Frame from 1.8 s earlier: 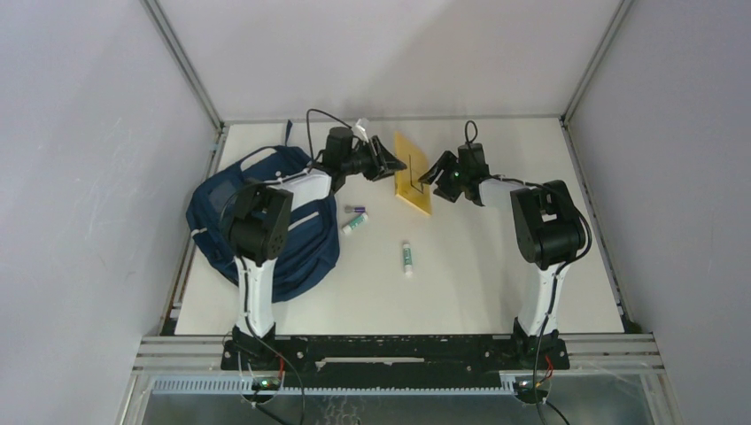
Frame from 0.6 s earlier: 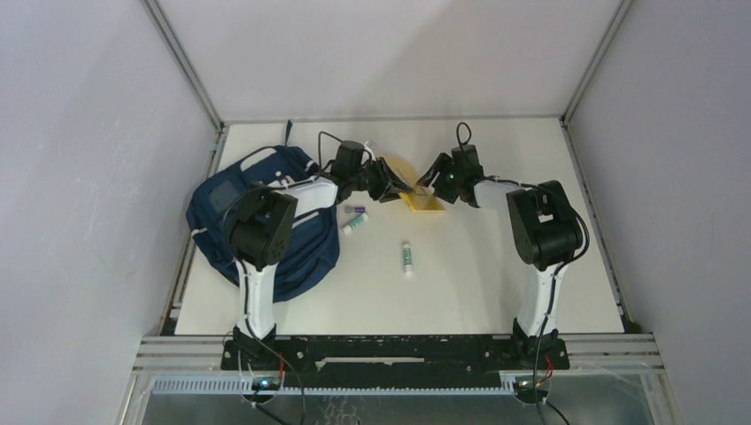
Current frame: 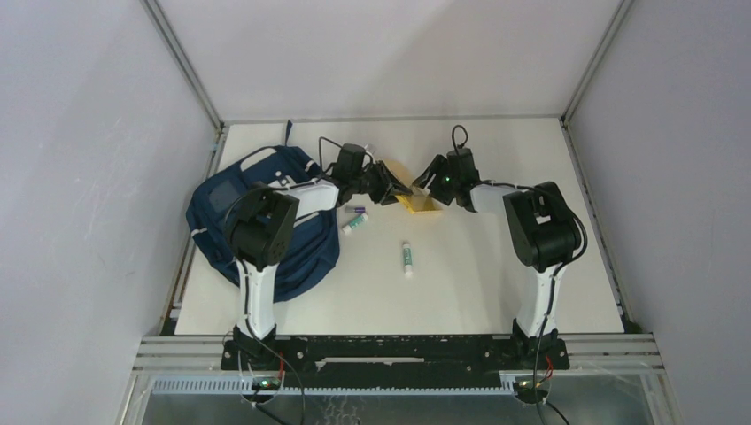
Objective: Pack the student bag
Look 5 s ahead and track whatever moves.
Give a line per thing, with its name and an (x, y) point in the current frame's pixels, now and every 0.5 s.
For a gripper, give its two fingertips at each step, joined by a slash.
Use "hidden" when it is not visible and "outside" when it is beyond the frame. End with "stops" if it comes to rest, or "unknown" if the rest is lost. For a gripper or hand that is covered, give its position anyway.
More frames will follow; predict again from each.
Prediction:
yellow book: (411, 187) (412, 189) (412, 152) (414, 145) (417, 151) (421, 161) (449, 205) (458, 228) (420, 238) (359, 244) (316, 230)
robot's left gripper: (410, 197)/(413, 193) (412, 203)/(414, 200) (413, 171)/(414, 169) (414, 162)/(414, 160) (417, 169)/(417, 167) (409, 178)/(411, 174) (325, 217)/(342, 217) (303, 257)/(319, 260) (304, 252)/(304, 252) (273, 207)/(273, 207) (276, 203)/(276, 203)
robot's right gripper: (412, 184)/(427, 194) (432, 188)/(452, 203) (442, 200)/(452, 218) (437, 190)/(437, 200) (431, 159)/(429, 168) (433, 165)/(433, 167) (465, 209)/(466, 211) (470, 236)/(471, 238) (464, 242)/(466, 244) (380, 249)/(382, 249) (323, 226)/(325, 228)

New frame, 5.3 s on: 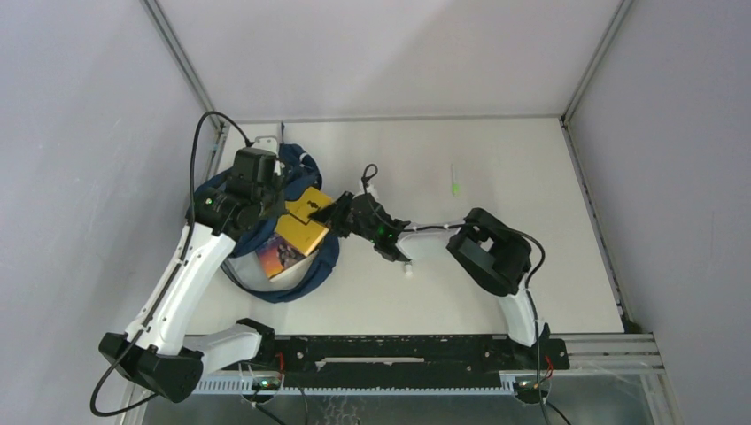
yellow book: (296, 218) (277, 222) (274, 226) (275, 227) hidden hidden hidden hidden hidden hidden hidden
green and white glue stick: (407, 258) (407, 258) (407, 258) (407, 258) (407, 258) (407, 258) (407, 258) (407, 258) (407, 258) (402, 254) (350, 233)
robot's left gripper: (278, 204)/(278, 204) (278, 204)/(278, 204) (274, 201)/(274, 201) (290, 207)/(290, 207) (303, 229)/(335, 235) (279, 225)/(307, 231) (274, 234)/(300, 241) (282, 239)/(305, 247) (288, 244)/(293, 246) (281, 223)/(281, 223) (279, 207)/(279, 207)
robot's right gripper: (310, 217)/(312, 219) (272, 216)/(292, 229) (284, 234)/(308, 242) (352, 236)/(377, 236) (399, 242)/(425, 243) (396, 250)/(422, 249) (392, 255)/(417, 254) (390, 256)/(415, 255) (399, 256)/(416, 256) (404, 256)/(404, 256) (353, 234)/(353, 234)

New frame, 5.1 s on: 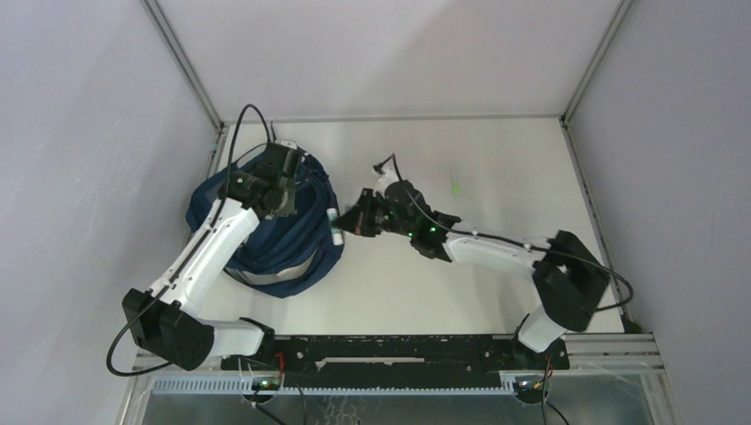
green and white glue stick: (336, 227) (293, 209) (286, 207) hidden hidden hidden hidden hidden hidden hidden hidden
green and white glue stick: hidden (357, 222) (359, 221) hidden (359, 221) (360, 220) (360, 220) (377, 230) (351, 229) hidden hidden
robot's right gripper: (335, 225)/(335, 225) (293, 210)/(293, 210) (280, 200)/(293, 209) (315, 214)/(332, 218) (364, 208)/(384, 219) (358, 204)/(376, 214) (359, 214)/(374, 221) (379, 225)/(379, 225) (370, 224)/(370, 224) (310, 209)/(310, 209) (301, 211)/(315, 214)

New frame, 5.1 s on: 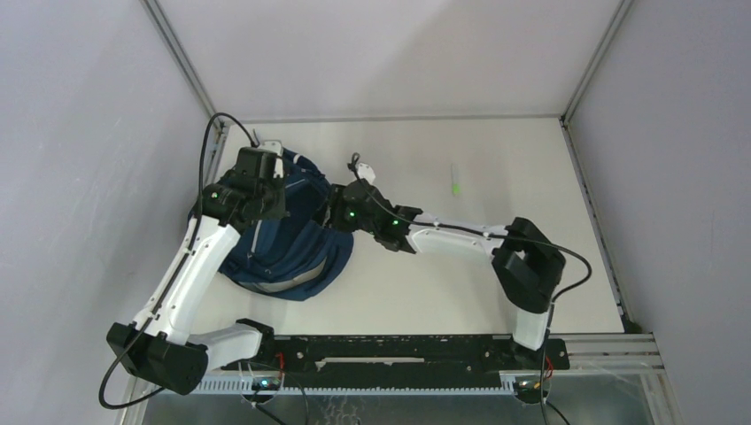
small purple tube: hidden (356, 209) (356, 208) (356, 206) (356, 204) (355, 205) (350, 201) (347, 197) (352, 196) (342, 181) (330, 179)
robot's left gripper: (280, 208)/(280, 208) (279, 208)/(279, 208) (280, 208)/(280, 208) (281, 209)/(281, 209) (281, 209)/(281, 209) (282, 209)/(282, 209) (282, 209)/(282, 209) (282, 209)/(282, 209) (276, 208)/(276, 208) (256, 215)/(256, 215) (240, 219)/(240, 219)
robot's right gripper: (315, 215)/(328, 217) (362, 208)/(379, 204) (362, 217)/(382, 206) (356, 207)/(372, 199) (362, 207)/(366, 205) (356, 211)/(375, 200) (351, 210)/(361, 202) (363, 213)/(363, 213) (359, 211)/(372, 207) (340, 182)/(357, 183) (328, 181)/(344, 183)

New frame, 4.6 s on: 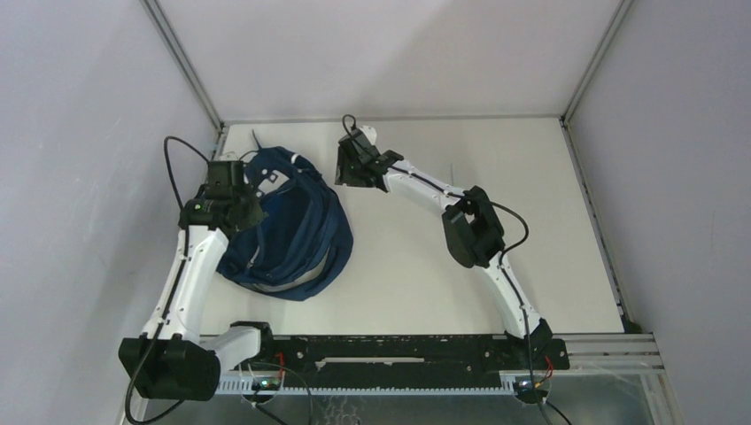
navy blue backpack: (275, 223) (268, 225) (255, 232) (252, 235) (262, 237) (276, 240) (301, 248) (302, 248) (302, 247) (292, 249) (283, 251)
green and white glue stick: hidden hidden hidden hidden hidden hidden hidden (283, 267) (265, 263) (259, 266) (253, 268)
green and white glue stick: hidden hidden hidden hidden hidden hidden (325, 274) (307, 262) (276, 242) (271, 243) (267, 245)
small purple tube: (339, 177) (327, 180) (321, 183) (312, 191) hidden hidden hidden hidden hidden hidden hidden
robot's left gripper: (256, 217)/(256, 217) (237, 222)/(237, 222) (224, 234)/(224, 234) (243, 221)/(243, 221) (275, 218)/(275, 218) (320, 244)/(320, 244) (335, 251)/(335, 251) (291, 225)/(291, 225) (272, 218)/(272, 218) (278, 219)/(278, 219) (270, 218)/(270, 218)
robot's right gripper: (338, 180)/(355, 182) (327, 182)/(343, 184) (319, 186)/(338, 187) (310, 192)/(329, 193) (358, 180)/(375, 186) (353, 185)/(369, 191) (368, 185)/(384, 191) (362, 180)/(378, 186) (345, 193)/(356, 196) (346, 224)/(349, 225) (322, 221)/(325, 223)

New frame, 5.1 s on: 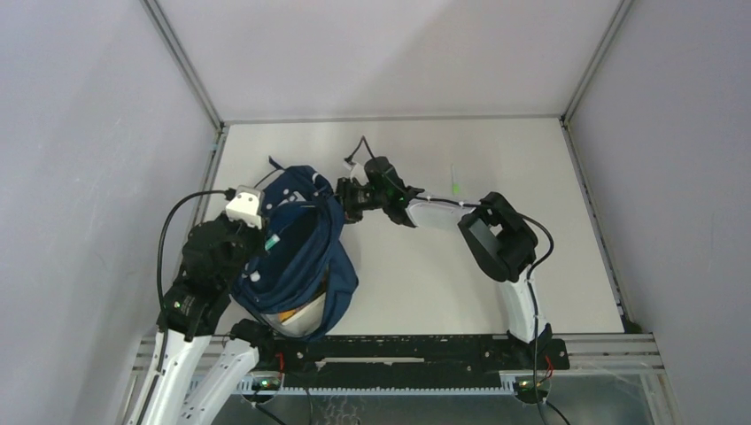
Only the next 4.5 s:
navy blue backpack: (282, 251) (267, 253) (262, 254) (253, 254) (260, 251) (274, 249) (284, 246) stops
green and white glue stick: (252, 269) (242, 269) hidden hidden hidden hidden (295, 232) stops
green and white glue stick: (266, 245) (255, 243) hidden hidden hidden hidden (302, 225) hidden hidden hidden
small purple tube: hidden hidden hidden hidden hidden hidden hidden (374, 245) (374, 256) (374, 267)
robot's left gripper: (268, 217)/(268, 217) (257, 216)/(257, 216) (256, 217)/(256, 217) (248, 219)/(248, 219) (294, 214)/(294, 214) (314, 204)/(314, 204) (305, 207)/(305, 207) (300, 211)/(300, 211) (301, 214)/(301, 214) (301, 218)/(301, 218)
robot's right gripper: (315, 222)/(319, 223) (298, 228)/(302, 229) (297, 231)/(302, 232) (293, 241)/(298, 241) (317, 245)/(320, 245) (329, 250)/(332, 250) (343, 245)/(350, 245) (364, 222)/(379, 227) (367, 256)/(389, 252) (372, 273)/(388, 254)

